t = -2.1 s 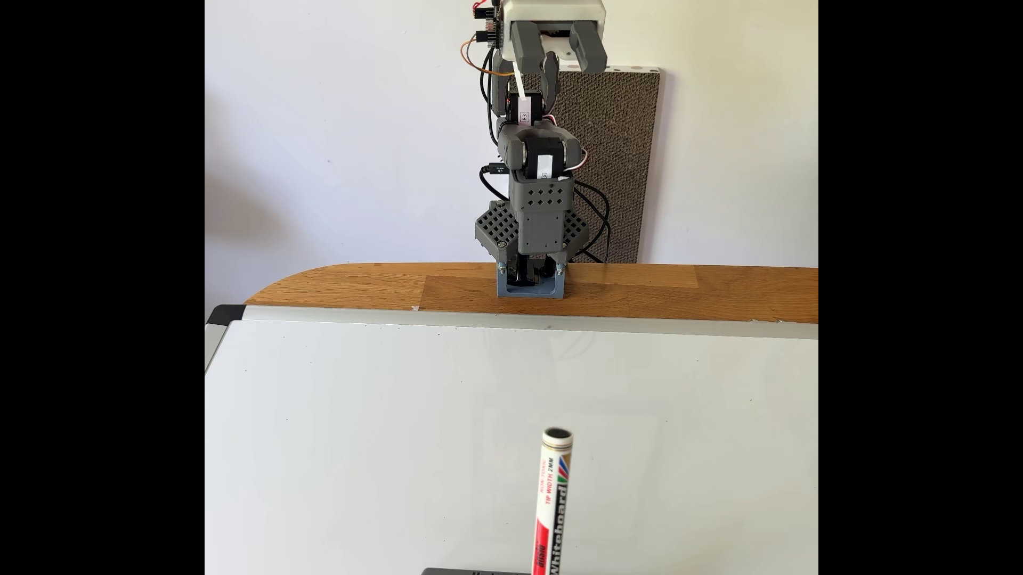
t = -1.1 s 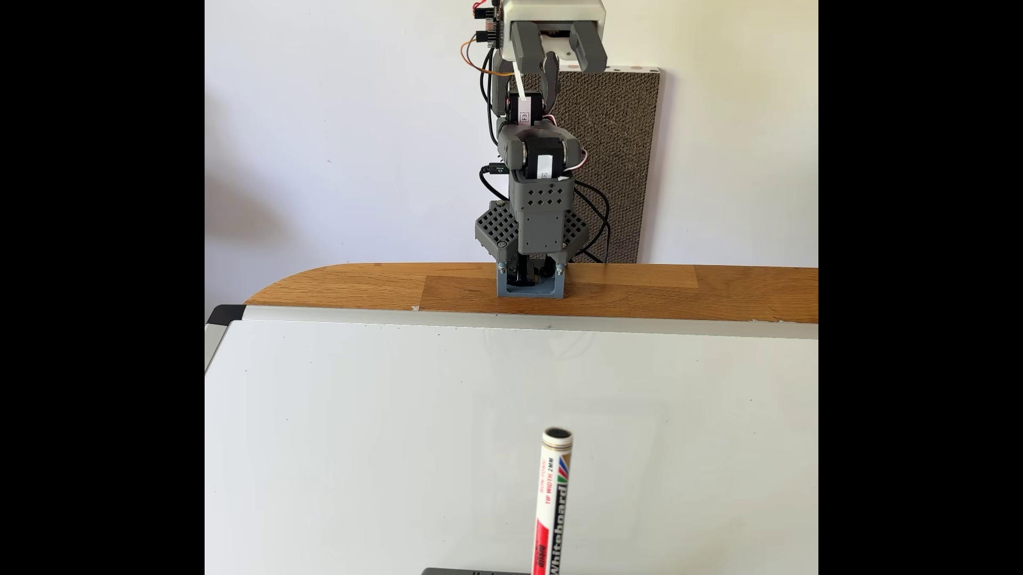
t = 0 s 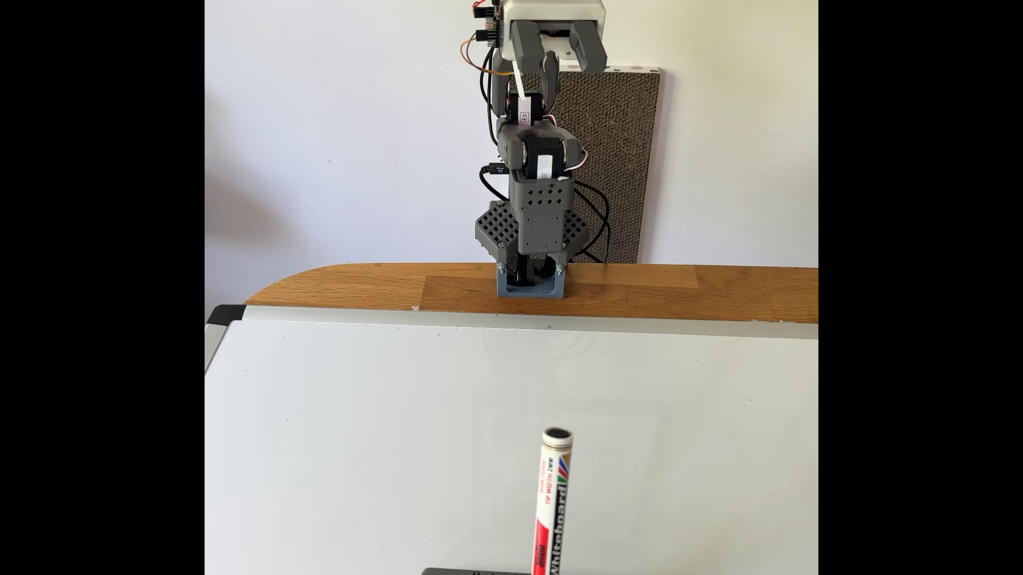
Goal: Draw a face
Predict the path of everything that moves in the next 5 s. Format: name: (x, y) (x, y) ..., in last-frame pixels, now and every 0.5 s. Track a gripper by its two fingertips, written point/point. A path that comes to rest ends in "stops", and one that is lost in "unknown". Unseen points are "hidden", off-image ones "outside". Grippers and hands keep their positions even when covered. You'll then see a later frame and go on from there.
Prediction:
gripper: (561, 33)/(540, 155) (601, 46)/(563, 173) (587, 250)/(540, 294) (583, 359)/(531, 350) (588, 403)/(535, 375) (566, 429)/(522, 389) (553, 427)/(510, 382) (553, 424)/(504, 372) (563, 423)/(506, 371) (575, 423)/(509, 372) (571, 440)/(507, 378)

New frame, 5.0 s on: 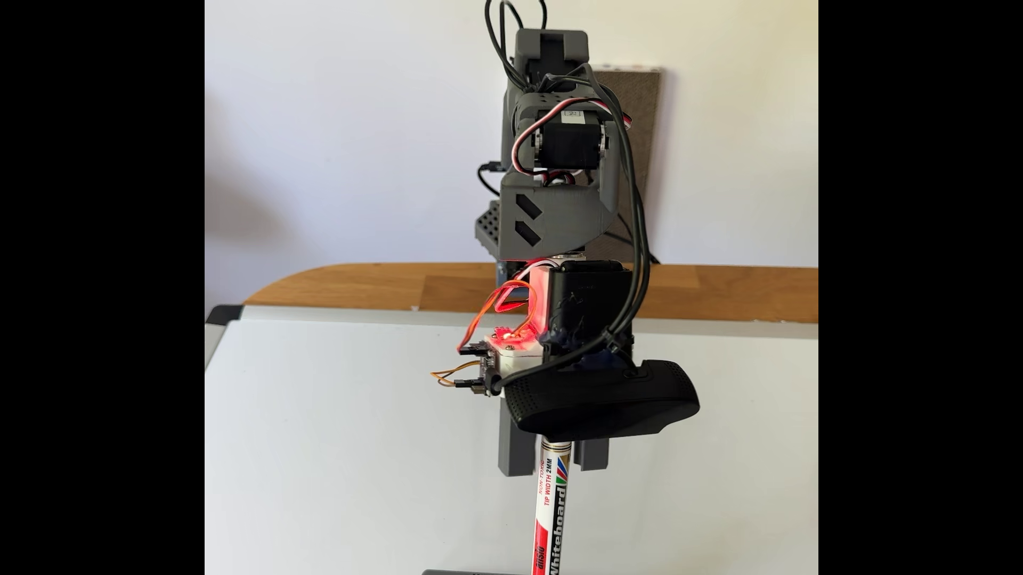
whiteboard marker: (550, 521) (547, 521) (547, 521) (547, 521) (547, 521) (547, 521) (545, 521) (546, 517) (557, 480) (575, 422) (593, 364)
gripper: (571, 440)/(507, 378) (554, 432)/(497, 370) (554, 433)/(497, 366) (557, 443)/(504, 379) (559, 448)/(508, 389) (557, 466)/(521, 421) (558, 470)/(550, 461) (558, 467)/(557, 466) (559, 461)/(559, 461) (559, 420)/(558, 419) (593, 299)/(592, 299)

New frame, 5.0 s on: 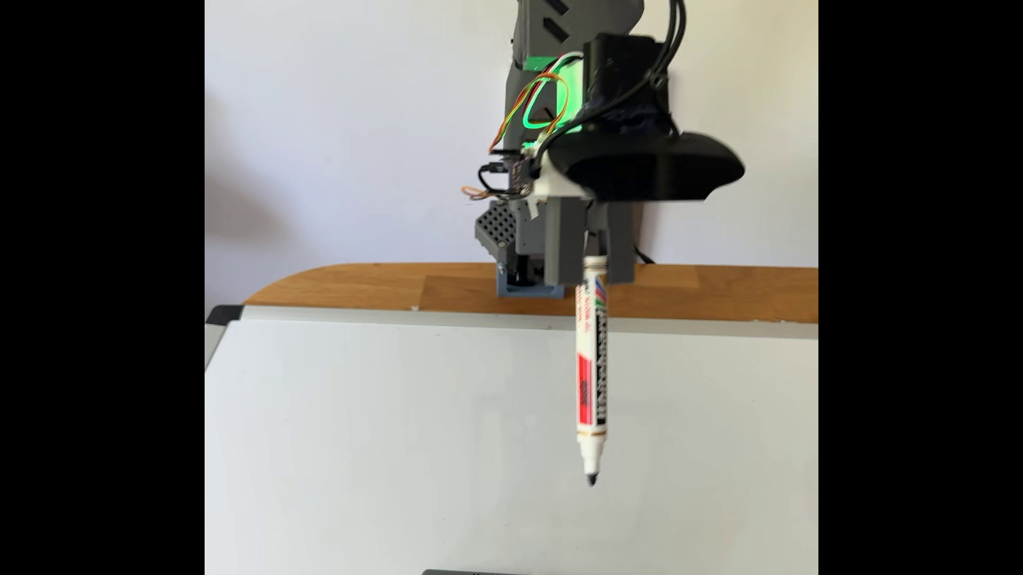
whiteboard marker: (593, 364) (628, 369) (647, 407) (649, 441) (654, 448) (651, 449) (646, 436) (611, 422) (535, 419) (514, 436) (513, 451)
gripper: (593, 299)/(592, 299) (649, 308)/(648, 308) (668, 347)/(666, 347) (677, 377)/(676, 377) (682, 380)/(680, 380) (677, 393)/(675, 393) (663, 376)/(661, 376) (658, 357)/(656, 357) (569, 356)/(568, 356) (536, 373)/(535, 372) (536, 390)/(534, 389)

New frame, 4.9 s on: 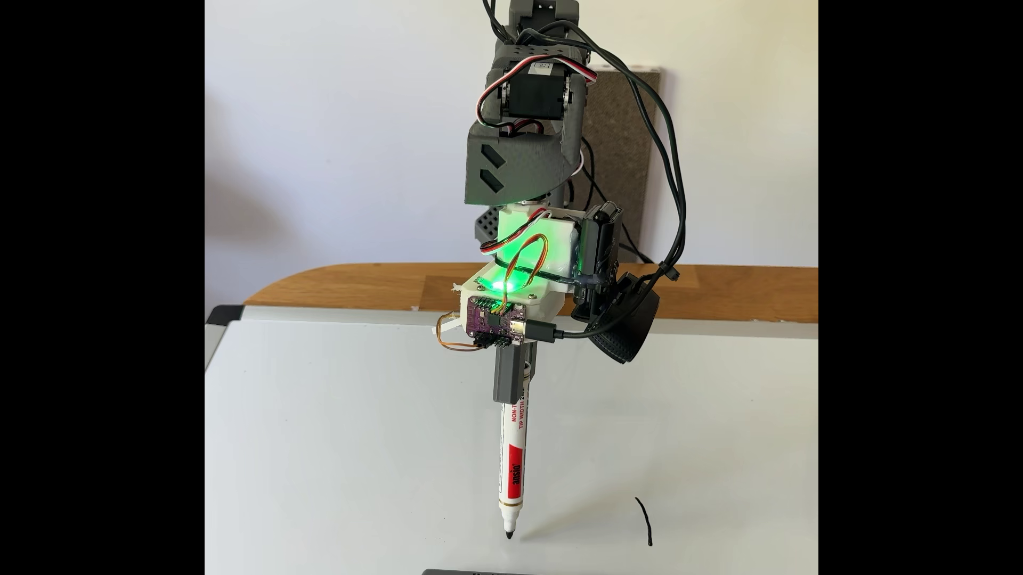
whiteboard marker: (513, 450) (513, 451) (514, 439) (528, 413) (561, 383) (635, 330) (666, 321) (677, 338) (678, 352) (670, 362) (626, 377)
gripper: (536, 390)/(534, 389) (536, 391)/(534, 391) (534, 380)/(533, 380) (535, 353)/(534, 353) (558, 337)/(557, 337) (664, 269)/(662, 269) (695, 252)/(693, 252) (709, 278)/(707, 278) (697, 294)/(696, 293) (688, 304)/(687, 304) (644, 319)/(643, 319)

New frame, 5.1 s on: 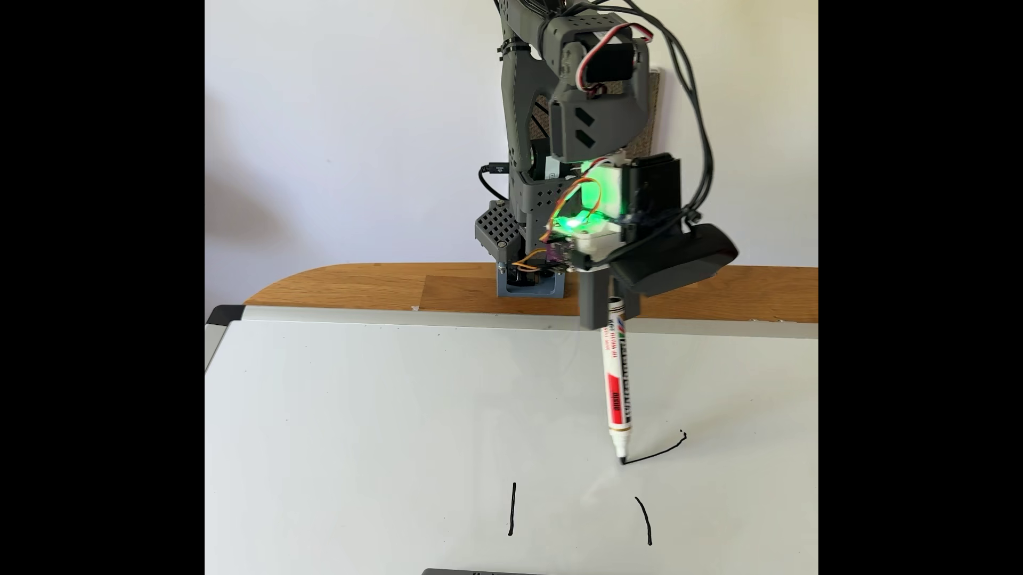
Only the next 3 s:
whiteboard marker: (615, 380) (527, 385) (472, 373) (440, 363) (485, 316) (575, 204) (579, 126)
gripper: (628, 323)/(627, 322) (537, 330)/(536, 330) (474, 320)/(474, 319) (438, 311)/(438, 310) (502, 266)/(501, 266) (577, 145)/(577, 145) (580, 70)/(580, 71)

